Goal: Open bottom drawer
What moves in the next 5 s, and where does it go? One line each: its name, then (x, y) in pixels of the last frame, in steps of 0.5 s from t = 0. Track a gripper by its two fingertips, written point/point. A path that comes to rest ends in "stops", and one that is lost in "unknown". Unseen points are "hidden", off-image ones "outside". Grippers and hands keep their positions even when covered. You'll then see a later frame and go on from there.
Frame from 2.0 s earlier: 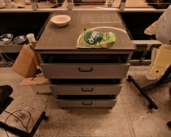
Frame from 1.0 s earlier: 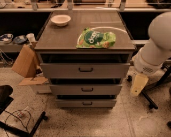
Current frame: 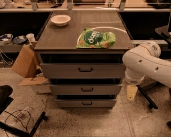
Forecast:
robot gripper with yellow fingers: (130, 100)/(130, 98) (127, 103)/(127, 101) (122, 109)/(121, 107) (116, 115)/(116, 113) (112, 117)/(112, 115) (110, 119)/(110, 116) (108, 121)/(108, 119) (106, 119)/(106, 116) (105, 117)/(105, 113) (103, 115)/(103, 111) (102, 115)/(103, 109)

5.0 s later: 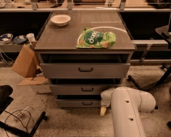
grey drawer with black handle: (86, 101) (86, 103) (86, 106) (86, 106) (87, 107) (87, 110) (87, 110) (87, 111) stops
robot gripper with yellow fingers: (102, 115)/(103, 109) (105, 114)/(106, 109) (108, 115)/(108, 112) (108, 114)/(108, 112) (109, 116)/(109, 114) (110, 121)/(110, 119) (110, 123)/(110, 120) (110, 124)/(110, 122) (110, 127)/(111, 124) stops

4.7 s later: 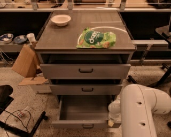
grey drawer with black handle: (87, 112) (87, 112) (87, 112) (87, 112) (86, 114) (86, 116) (86, 118) (86, 120) stops
robot gripper with yellow fingers: (110, 126)/(111, 123) (110, 127)/(111, 123) (109, 130)/(111, 123) (109, 134)/(112, 125) (112, 136)/(115, 130) outside outside outside outside outside outside

